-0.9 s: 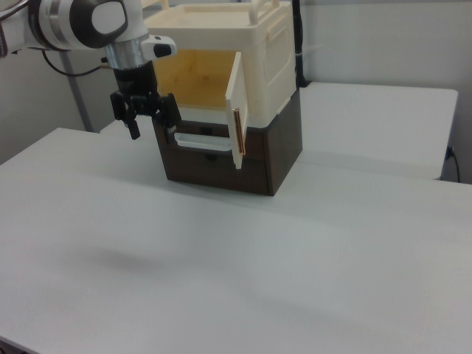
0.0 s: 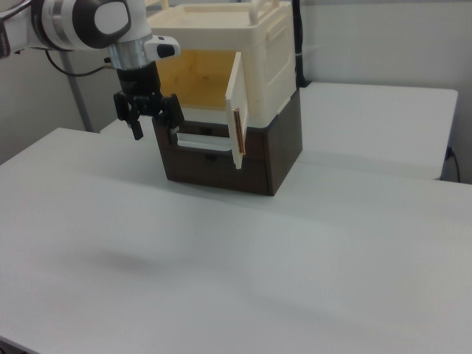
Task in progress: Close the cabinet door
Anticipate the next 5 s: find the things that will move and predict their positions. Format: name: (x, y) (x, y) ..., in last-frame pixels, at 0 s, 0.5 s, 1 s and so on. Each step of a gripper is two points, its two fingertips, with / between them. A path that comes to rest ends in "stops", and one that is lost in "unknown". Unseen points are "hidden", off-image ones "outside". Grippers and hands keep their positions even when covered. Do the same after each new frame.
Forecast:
cream cabinet door: (238, 106) (238, 106) (238, 106) (238, 106) (238, 106) (238, 106) (225, 103) (206, 97) (192, 92) (194, 87) (197, 83)
gripper: (174, 143)/(142, 139) (167, 147)/(151, 145) (160, 146)/(159, 146) (170, 121)/(170, 121) (202, 88)/(202, 88) (244, 75)/(244, 75) (250, 91)/(250, 91) (215, 92)/(215, 92) (185, 70)/(185, 70) (188, 73)/(188, 73) (183, 73)/(183, 73)

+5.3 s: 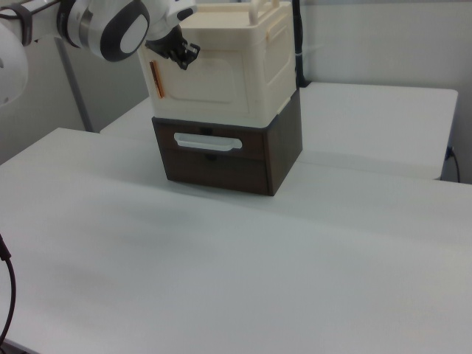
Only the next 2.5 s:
gripper: (185, 67)/(185, 67) (191, 66)/(191, 66) (195, 63)/(194, 63) (185, 104)/(184, 104) (170, 136)/(168, 136) (170, 140)/(147, 140)

